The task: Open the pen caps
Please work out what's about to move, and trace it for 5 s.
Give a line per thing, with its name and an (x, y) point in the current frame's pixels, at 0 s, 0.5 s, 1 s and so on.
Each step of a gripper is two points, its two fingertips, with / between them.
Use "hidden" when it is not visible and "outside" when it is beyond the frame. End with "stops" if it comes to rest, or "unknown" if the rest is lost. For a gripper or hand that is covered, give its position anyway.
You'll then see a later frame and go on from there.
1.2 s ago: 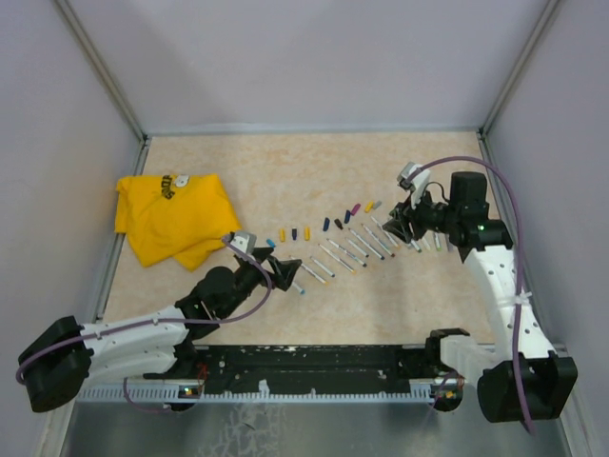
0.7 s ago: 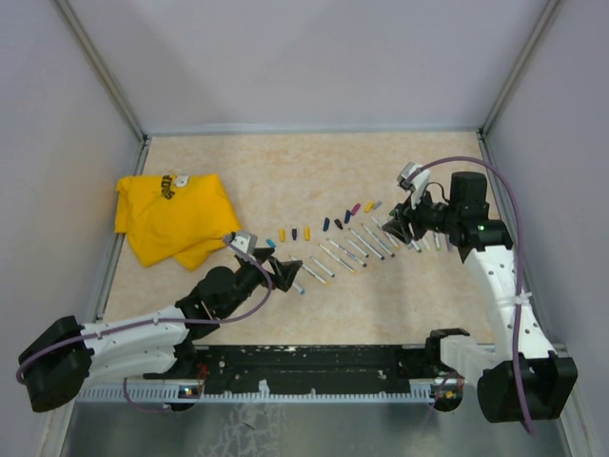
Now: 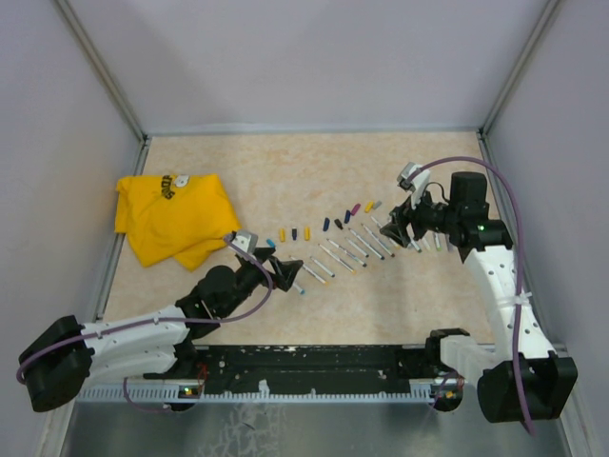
robot's left gripper: (275, 248)/(301, 259) (275, 248)/(301, 259) (275, 248)/(301, 259) (275, 248)/(301, 260) (275, 249)/(301, 260) (275, 249)/(301, 260) (276, 248)/(301, 260) (276, 230)/(303, 241) (277, 203)/(305, 213) (264, 177)/(295, 192) (257, 182)/(289, 199)
robot's right gripper: (380, 229)/(394, 211) (380, 231)/(395, 211) (380, 231)/(396, 211) (380, 232)/(396, 211) (380, 232)/(396, 212) (380, 233)/(396, 212) (380, 234)/(396, 213) (388, 226)/(410, 207) (393, 208)/(419, 191) (401, 179)/(432, 163) (412, 167)/(448, 154)

